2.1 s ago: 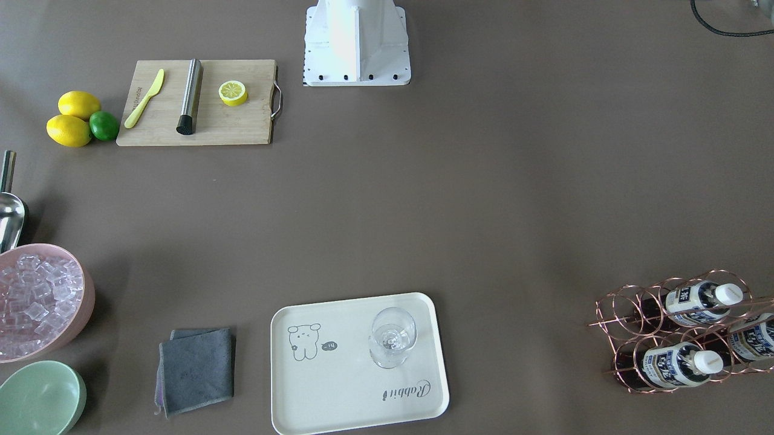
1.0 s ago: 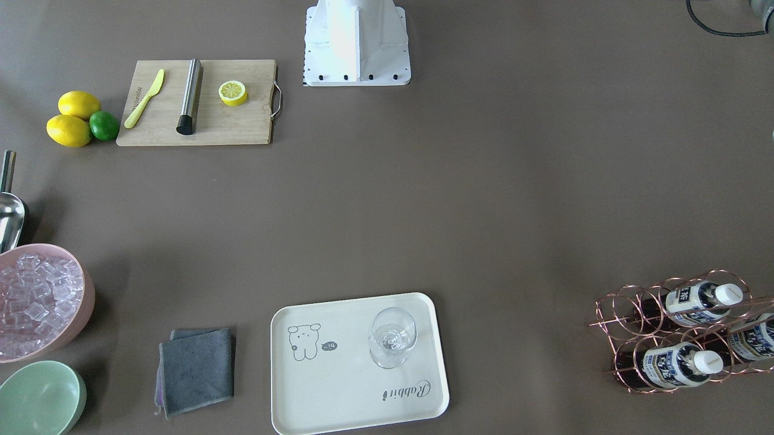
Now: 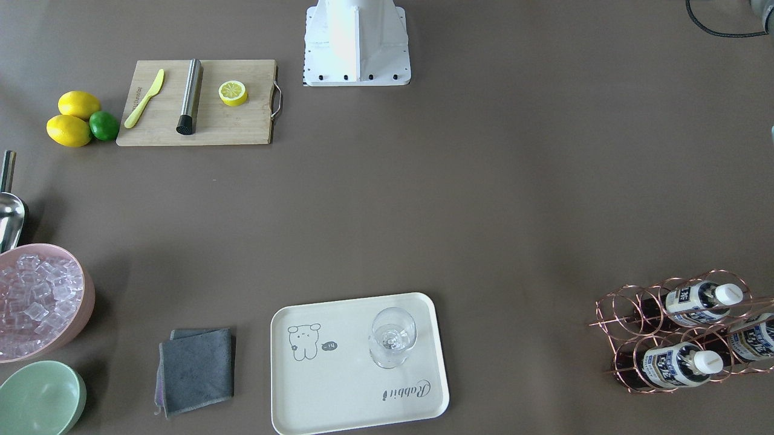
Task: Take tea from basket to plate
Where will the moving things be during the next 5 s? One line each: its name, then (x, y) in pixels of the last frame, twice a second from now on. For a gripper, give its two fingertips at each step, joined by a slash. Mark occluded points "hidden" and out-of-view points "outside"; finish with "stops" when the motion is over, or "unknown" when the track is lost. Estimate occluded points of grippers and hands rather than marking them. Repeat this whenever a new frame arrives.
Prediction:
copper wire basket: (692, 331) (692, 331) (692, 331) (685, 323) (686, 282) (688, 236) (689, 190) (638, 151) (586, 112) (536, 107) (486, 105)
tea bottle with white cap: (665, 366) (665, 366) (665, 366) (658, 358) (662, 315) (668, 268) (675, 220) (616, 180) (557, 140) (508, 135) (459, 133)
tea bottle with white cap: (687, 306) (687, 306) (687, 306) (682, 297) (688, 254) (696, 205) (704, 156) (645, 116) (586, 76) (535, 74) (485, 75)
tea bottle with white cap: (750, 341) (750, 341) (750, 341) (746, 341) (752, 299) (759, 251) (767, 203) (710, 160) (654, 117) (599, 110) (544, 108)
robot's left gripper: outside outside outside outside outside outside outside (759, 27)/(747, 14) (604, 6)/outside (525, 8)/outside (477, 24)/(470, 15)

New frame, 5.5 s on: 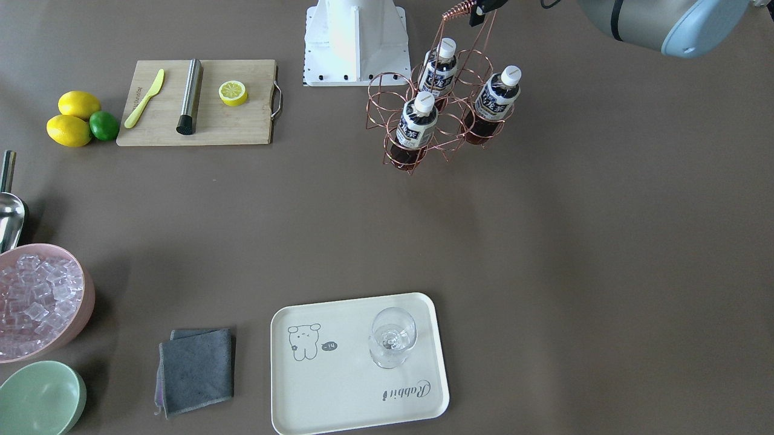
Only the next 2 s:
copper wire basket: (438, 103) (411, 105) (387, 111) (367, 123) (367, 128)
tea bottle with white cap: (412, 130) (380, 135) (352, 142) (331, 153) (331, 157)
tea bottle with white cap: (437, 76) (407, 84) (382, 93) (361, 105) (362, 109)
tea bottle with white cap: (491, 105) (462, 111) (436, 120) (415, 134) (415, 136)
robot's left gripper: (440, 30)/(434, 20) (407, 43)/(402, 33) (373, 55)/(369, 45) (366, 66)/(362, 56) (366, 69)/(363, 60)

